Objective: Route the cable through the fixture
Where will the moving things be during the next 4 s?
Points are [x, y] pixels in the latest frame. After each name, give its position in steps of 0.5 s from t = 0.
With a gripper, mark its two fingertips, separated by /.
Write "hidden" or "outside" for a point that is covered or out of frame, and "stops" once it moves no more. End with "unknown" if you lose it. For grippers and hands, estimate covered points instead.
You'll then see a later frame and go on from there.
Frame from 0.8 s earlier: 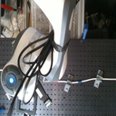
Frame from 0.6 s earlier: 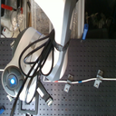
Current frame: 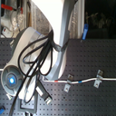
white cable with colored marks: [55, 81] [55, 82] [56, 85] [56, 89] [56, 92] [56, 91] [56, 90] [56, 89] [56, 87]
robot's right gripper: [38, 70]/[38, 69] [35, 69]/[35, 68] [33, 71]/[33, 70] [34, 74]/[34, 72] [36, 79]/[36, 78] [34, 78]/[34, 76] [32, 78]/[32, 77] [31, 78]/[31, 77] [27, 76]/[27, 75]

